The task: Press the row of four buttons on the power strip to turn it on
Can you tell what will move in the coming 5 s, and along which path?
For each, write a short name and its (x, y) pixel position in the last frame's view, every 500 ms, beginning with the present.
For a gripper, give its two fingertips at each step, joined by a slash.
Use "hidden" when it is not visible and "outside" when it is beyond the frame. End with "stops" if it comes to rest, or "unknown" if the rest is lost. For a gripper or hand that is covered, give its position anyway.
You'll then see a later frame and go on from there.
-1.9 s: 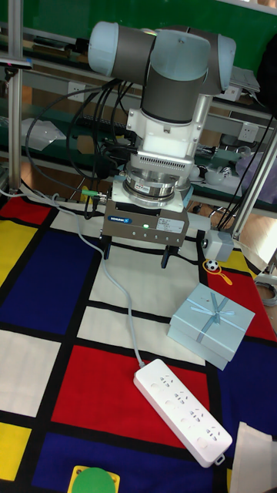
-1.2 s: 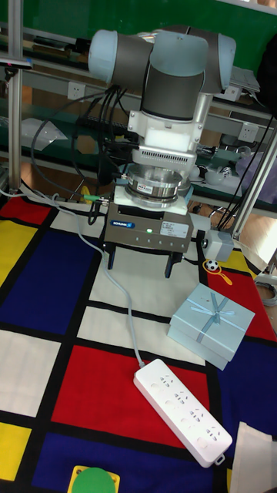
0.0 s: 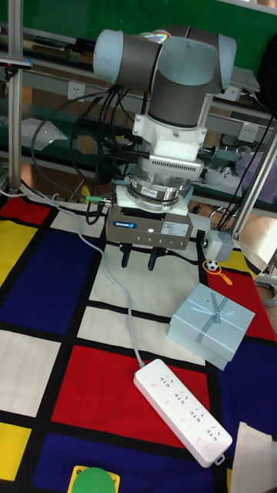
black two-finger gripper: (124, 267)/(151, 270) (138, 272)/(153, 273) (148, 276)/(156, 275) (149, 275)/(156, 274) (149, 274)/(156, 273) (148, 273)/(154, 273) (144, 272)/(151, 272) (146, 272)/(154, 272) (150, 273)/(157, 273) (154, 276)/(161, 275) (165, 300)/(172, 298)

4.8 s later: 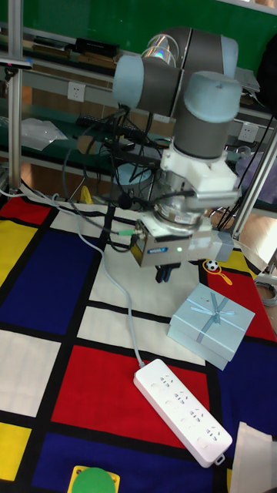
black two-finger gripper: (159, 282)/(166, 281) (174, 326)/(181, 324) (180, 334)/(187, 332) (176, 345)/(183, 344) (170, 359)/(177, 358) (166, 369)/(181, 362) (161, 379)/(185, 366) (160, 383)/(187, 368) (161, 384)/(188, 369) (162, 385)/(190, 370) (161, 388)/(189, 372)

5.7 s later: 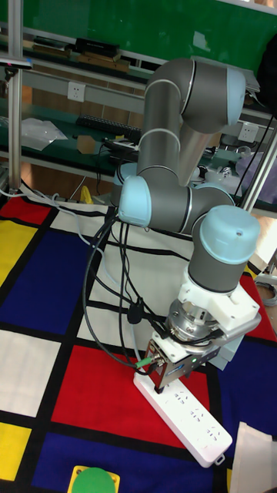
black two-finger gripper: (159, 392)/(187, 377) (158, 391)/(186, 375) (157, 389)/(185, 373) (157, 388)/(184, 373) (157, 389)/(185, 373) (157, 389)/(185, 374) (157, 389)/(185, 374) (157, 388)/(184, 373) (157, 387)/(184, 372) (163, 388)/(190, 373) (169, 392)/(197, 377)

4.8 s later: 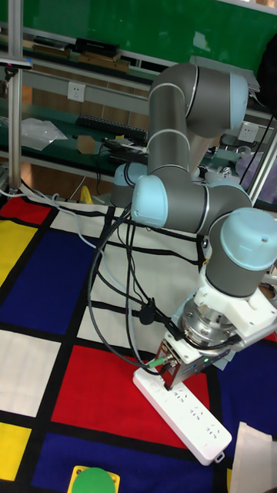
black two-finger gripper: (168, 389)/(197, 374) (170, 396)/(198, 381) (171, 403)/(200, 387) (173, 406)/(202, 390) (177, 406)/(206, 390) (181, 406)/(210, 390) (185, 415)/(213, 398) (186, 421)/(215, 404) (187, 423)/(215, 406) (187, 425)/(215, 408) (189, 416)/(217, 400)

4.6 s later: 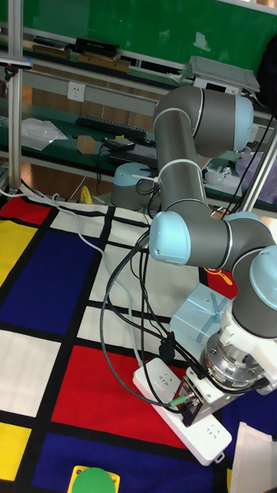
black two-finger gripper: (187, 425)/(215, 408) (189, 414)/(218, 397) (189, 420)/(217, 403) (189, 419)/(217, 401) (189, 417)/(217, 399) (191, 419)/(219, 400) (200, 434)/(231, 412) (203, 439)/(236, 414) (205, 441)/(239, 413) stops

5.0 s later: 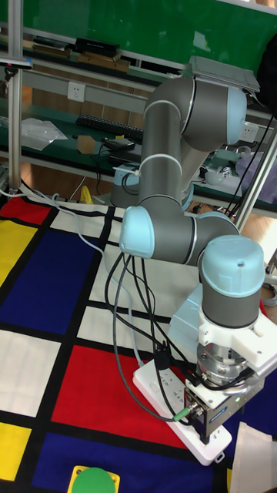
black two-finger gripper: (205, 443)/(241, 413) (204, 443)/(239, 413) (203, 444)/(238, 413) (206, 437)/(240, 406) (199, 430)/(234, 402) (175, 427)/(218, 404) (154, 424)/(204, 406) (150, 418)/(201, 404) (145, 412)/(197, 401) (139, 405)/(192, 397) (128, 392)/(180, 388)

